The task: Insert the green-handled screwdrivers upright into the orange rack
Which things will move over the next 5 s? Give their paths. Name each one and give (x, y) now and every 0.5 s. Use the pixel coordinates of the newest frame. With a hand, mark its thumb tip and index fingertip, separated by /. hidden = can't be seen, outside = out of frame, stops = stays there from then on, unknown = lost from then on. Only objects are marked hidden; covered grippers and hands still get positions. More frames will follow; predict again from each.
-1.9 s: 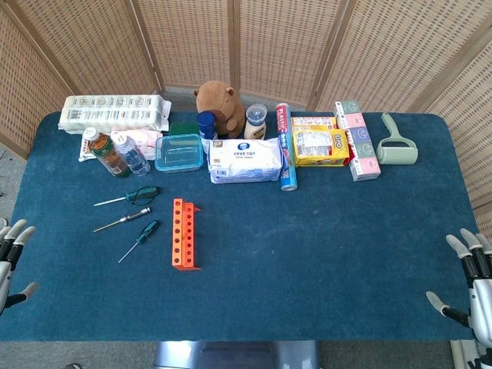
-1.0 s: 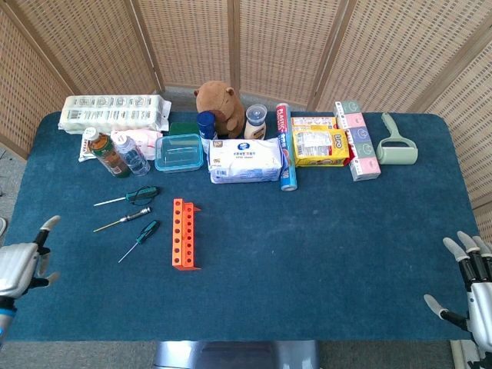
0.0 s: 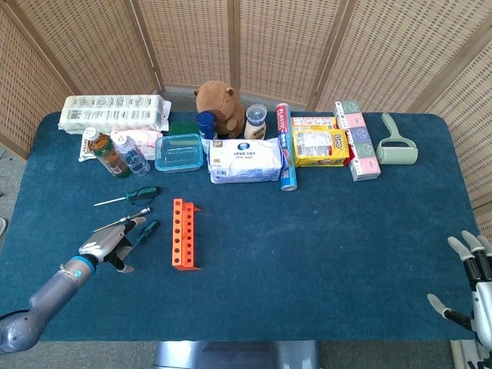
green-handled screwdriver: (141, 238) (141, 238) (141, 237) (140, 235) (140, 233) (141, 233) (141, 233) (141, 233) (140, 233) (139, 235) (128, 234)
left robot hand: (132, 270)/(145, 219) (131, 268)/(140, 220) (136, 270)/(146, 222) (141, 273)/(153, 224) (145, 266)/(158, 222) (148, 252)/(159, 220) (150, 246)/(160, 224) (148, 243)/(157, 226) (148, 242)/(157, 229) (148, 243)/(157, 231) (139, 242)/(149, 230)

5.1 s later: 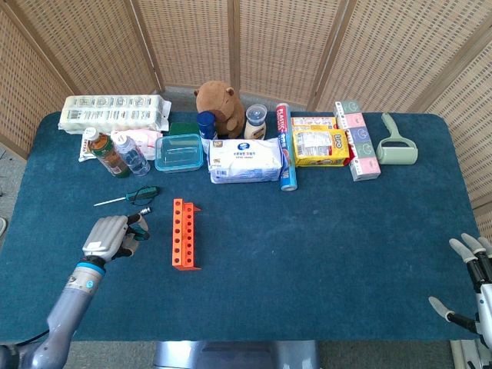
green-handled screwdriver: (125, 234) (134, 247) (150, 278) (156, 276) (164, 274) (166, 270) (169, 267) (169, 266) (169, 262) (168, 260) (170, 255)
left robot hand: (137, 242)/(147, 230) (141, 252)/(149, 239) (144, 289)/(153, 277) (150, 287)/(160, 275) (158, 282)/(167, 270) (161, 278)/(170, 266) (164, 275)/(172, 263) (165, 274)/(173, 262) (164, 270)/(171, 257) (163, 267)/(170, 254) (163, 262)/(169, 248)

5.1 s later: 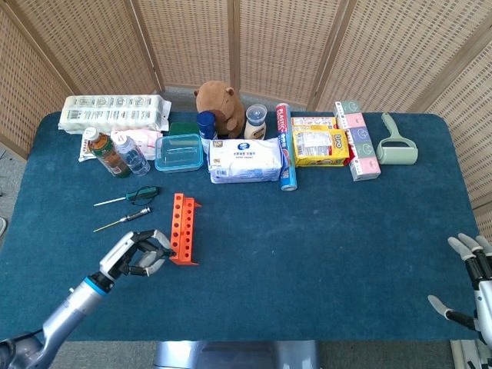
left robot hand: (163, 261)/(168, 247) (165, 258)/(171, 246) (164, 256)/(175, 234) (156, 255)/(167, 228) (131, 242)/(141, 213) (105, 219)/(109, 189) (107, 210)/(107, 179) (121, 207)/(121, 177) (133, 206)/(134, 177) (140, 206)/(141, 178) (143, 205)/(144, 181)

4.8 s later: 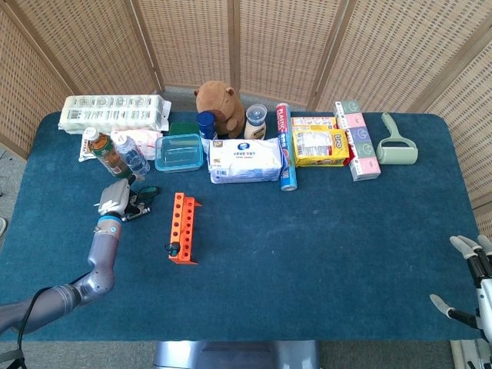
green-handled screwdriver with long strap: (132, 197) (132, 197) (132, 197) (132, 197) (132, 196) (132, 194) (131, 190) (134, 189) (141, 194) (154, 210) (162, 235)
left robot hand: (143, 205)/(144, 179) (143, 206)/(145, 183) (143, 204)/(145, 183) (142, 202)/(144, 184) (141, 200)/(144, 186) (140, 198)/(144, 185) (138, 195)/(143, 182) (138, 195)/(145, 181) (140, 200)/(149, 184) (147, 217)/(157, 199) (152, 242)/(165, 226)

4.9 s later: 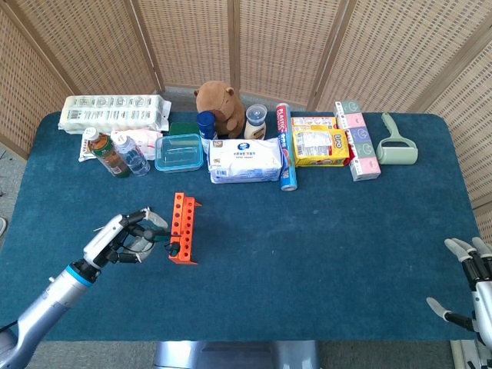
green-handled screwdriver with long strap: (162, 236) (159, 231) (156, 228) (159, 229) (161, 230) (160, 229) (159, 230) (158, 231) (159, 231) (163, 230) (170, 228)
left robot hand: (152, 242)/(166, 227) (149, 239)/(162, 223) (147, 234)/(160, 219) (150, 235)/(163, 220) (152, 236)/(165, 220) (151, 236)/(164, 220) (150, 237)/(163, 221) (149, 239)/(162, 223) (150, 238)/(163, 222) (154, 236)/(166, 220) (161, 234)/(172, 219)

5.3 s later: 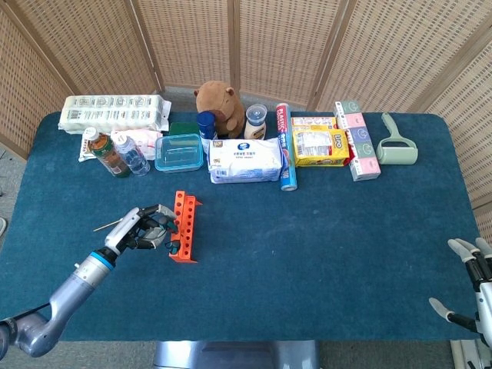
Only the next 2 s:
left robot hand: (165, 232)/(175, 218) (166, 233)/(174, 215) (166, 235)/(175, 211) (161, 234)/(168, 204) (111, 253)/(114, 197)

